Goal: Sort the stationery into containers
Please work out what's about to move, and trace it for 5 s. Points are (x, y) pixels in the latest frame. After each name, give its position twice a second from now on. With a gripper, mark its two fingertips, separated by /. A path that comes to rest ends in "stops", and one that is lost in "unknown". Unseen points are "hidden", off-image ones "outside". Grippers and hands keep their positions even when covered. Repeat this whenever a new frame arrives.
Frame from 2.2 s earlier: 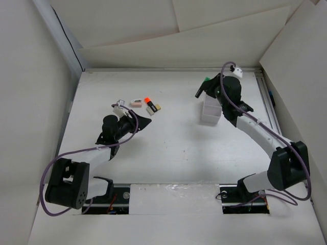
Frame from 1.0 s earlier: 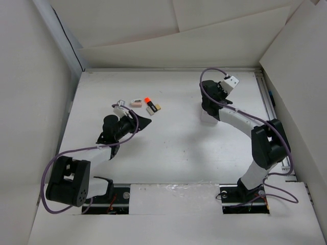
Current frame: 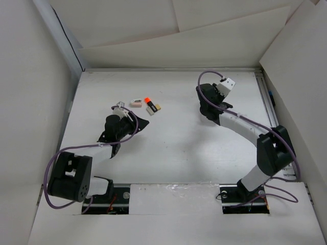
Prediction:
orange-capped black highlighter: (151, 105) (151, 105) (151, 105) (151, 105) (151, 105) (151, 105) hidden (157, 102) (165, 119) (168, 124) (168, 124)
left gripper: (149, 121)/(148, 124) (149, 114)/(140, 115) (151, 108)/(142, 110) (154, 105)/(145, 109) (156, 105)/(147, 110) (156, 105)/(149, 109) (155, 106)/(151, 107) (159, 105)/(156, 107) (166, 120)/(165, 123) (170, 122)/(168, 126) (170, 122)/(168, 126)
right gripper: (201, 102)/(209, 104) (195, 104)/(195, 111) (189, 108)/(190, 115) (187, 111)/(189, 118) (186, 111)/(189, 118) (186, 111)/(190, 119) (187, 111)/(191, 119) (188, 109)/(194, 117) (179, 110)/(188, 116) (171, 112)/(178, 116) (170, 112)/(176, 116)

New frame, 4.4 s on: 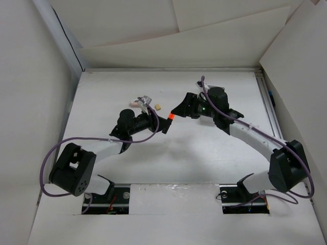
orange-capped black highlighter: (168, 124) (168, 124) (169, 124) (176, 121) (185, 117) (201, 107) (209, 103) (216, 100) (217, 102) (212, 102) hidden
left gripper: (170, 122)/(168, 126) (170, 122)/(168, 126) (170, 121)/(169, 126) (170, 121)/(171, 127) (170, 122)/(174, 128) (174, 135)/(175, 139) (173, 130)/(174, 134) (166, 116)/(164, 120) (158, 115)/(155, 122) (156, 115)/(153, 122) (154, 115)/(150, 121)
right gripper: (171, 112)/(179, 116) (170, 112)/(176, 116) (169, 112)/(174, 115) (177, 109)/(182, 113) (187, 106)/(191, 110) (204, 98)/(207, 103) (214, 95)/(216, 100) (220, 95)/(222, 99) (218, 97)/(221, 101) (211, 96)/(217, 102) (206, 94)/(213, 103)

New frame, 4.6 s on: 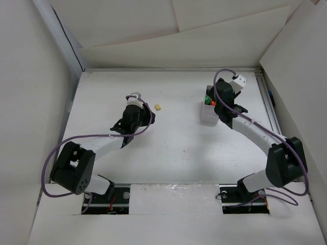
left gripper: (155, 115)/(152, 122) (154, 114)/(150, 120) (153, 114)/(147, 118) (153, 114)/(144, 116) (152, 113)/(143, 115) (152, 113)/(143, 115) (151, 113)/(144, 115) (150, 113)/(145, 115) (150, 113)/(146, 115) (160, 120)/(159, 123) (172, 123)/(173, 127)
right gripper: (209, 93)/(217, 101) (206, 95)/(211, 103) (202, 96)/(206, 105) (199, 98)/(201, 107) (195, 101)/(196, 110) (189, 105)/(192, 113) (185, 108)/(189, 115) (184, 107)/(189, 114) (184, 106)/(188, 114) (176, 110)/(183, 116) (169, 112)/(178, 116)

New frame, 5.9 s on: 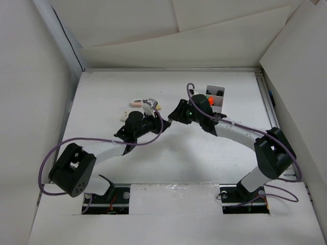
left gripper: (170, 122)/(171, 125) (170, 122)/(171, 125) (169, 121)/(167, 125) (164, 119)/(162, 126) (164, 117)/(161, 124) (164, 116)/(160, 122) (164, 115)/(159, 120) (164, 113)/(158, 118) (164, 112)/(157, 116) (163, 110)/(156, 114) (163, 109)/(155, 112)
right gripper: (168, 117)/(173, 120) (170, 117)/(173, 120) (186, 109)/(189, 113) (208, 105)/(211, 108) (208, 105)/(211, 108) (207, 105)/(211, 109) (207, 105)/(211, 109) stops

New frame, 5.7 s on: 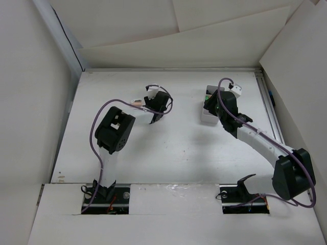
small tan eraser: hidden hidden hidden (167, 118) (168, 118) (170, 118) (171, 118) (175, 115) (193, 108) (213, 103) hidden
left gripper: (163, 107)/(154, 110) (161, 106)/(155, 109) (160, 109)/(156, 111) (164, 115)/(162, 118) (169, 118)/(169, 122) (171, 119)/(172, 122) (171, 119)/(172, 122) (172, 119)/(171, 123) (168, 117)/(166, 123) (155, 117)/(150, 125) (142, 118)/(133, 123)
right gripper: (204, 107)/(209, 112) (203, 106)/(208, 112) (199, 105)/(203, 111) (189, 106)/(196, 112) (177, 110)/(185, 116) (169, 114)/(176, 119) (169, 116)/(174, 119) (173, 112)/(177, 115) (193, 105)/(196, 108) (214, 102)/(216, 106) (214, 105)/(218, 110)

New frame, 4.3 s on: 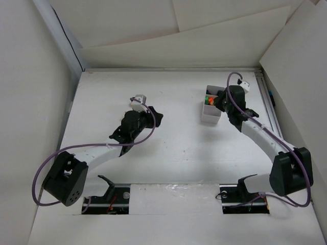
small tan eraser: (213, 103) hidden (217, 113) (217, 113) (217, 113) (217, 113) (217, 113) (217, 113) (217, 113) hidden hidden
left gripper: (163, 115)/(159, 124) (145, 120)/(138, 126) (137, 114)/(126, 119) (133, 115)/(122, 118) (132, 116)/(121, 118) (130, 115)/(120, 118) (129, 116)/(121, 118) (128, 117)/(122, 118) (133, 122)/(127, 124) (154, 121)/(149, 120) (166, 121)/(161, 118)
right gripper: (214, 100)/(215, 104) (214, 106)/(217, 109) (213, 105)/(219, 111) (211, 99)/(218, 107) (211, 98)/(217, 106) (213, 98)/(219, 106) (214, 99)/(220, 106) (213, 99)/(219, 106) (204, 102)/(212, 109) (186, 108)/(195, 113) (172, 111)/(182, 115)

